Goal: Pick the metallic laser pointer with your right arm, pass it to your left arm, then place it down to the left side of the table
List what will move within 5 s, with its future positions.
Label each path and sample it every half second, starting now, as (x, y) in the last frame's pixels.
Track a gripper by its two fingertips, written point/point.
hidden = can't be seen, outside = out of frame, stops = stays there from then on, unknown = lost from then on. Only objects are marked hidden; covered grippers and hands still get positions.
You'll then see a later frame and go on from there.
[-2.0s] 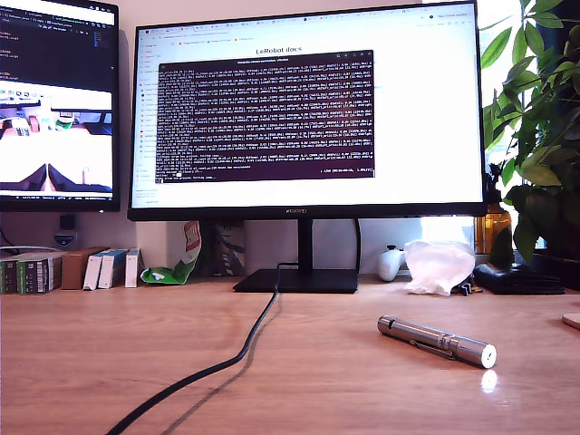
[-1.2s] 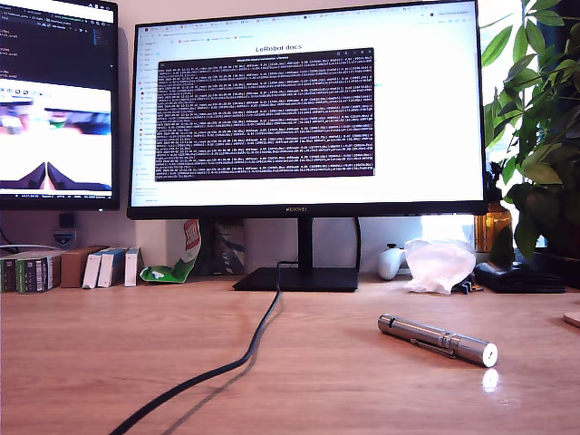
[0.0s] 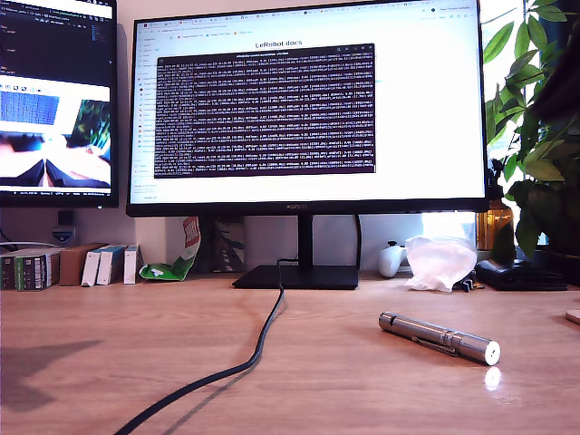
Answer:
metallic laser pointer: (439, 339) (439, 339) (439, 339) (439, 339) (432, 337) (381, 279) (277, 64) (224, 20) (198, 2) (192, 3) (180, 9)
left gripper: outside outside (45, 126)/(49, 119) (45, 125)/(49, 118) (49, 119)/(52, 112) (63, 95)/(65, 91) outside (178, 0)/(174, 0) (180, 0)/(175, 0) (184, 0)/(176, 0) (179, 0)/(171, 0)
right gripper: (535, 116)/(538, 112) (500, 215)/(517, 213) (466, 314)/(497, 314) (461, 338)/(491, 334) (450, 355)/(477, 349) (399, 295)/(412, 289) (286, 73)/(290, 64) (231, 32)/(229, 20) (210, 19)/(205, 5) (211, 25)/(207, 10) (239, 43)/(236, 28)

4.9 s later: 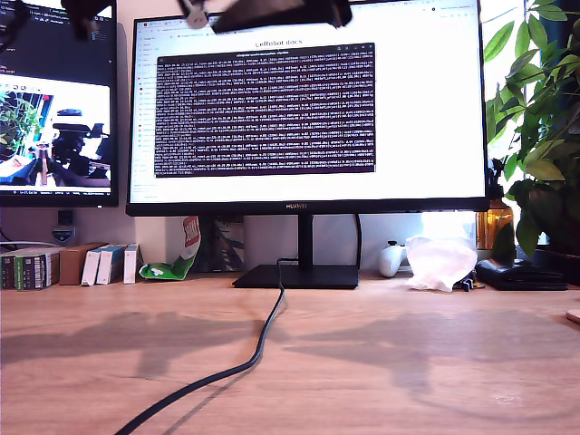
metallic laser pointer: (188, 4) (149, 30) (123, 107) (47, 158) (19, 227) (17, 293) (14, 320) (16, 334) stops
left gripper: (187, 0)/(178, 0) (146, 2)/(142, 0) (133, 88)/(127, 84) (72, 146)/(65, 140) (32, 235)/(25, 225) (26, 304)/(19, 293) (23, 329)/(14, 317) (48, 286)/(40, 280) (62, 209)/(58, 205) (73, 127)/(72, 123) (77, 60)/(79, 55)
right gripper: (213, 30)/(208, 14) (343, 94)/(347, 85) (458, 41)/(460, 35) outside outside outside outside outside outside outside outside

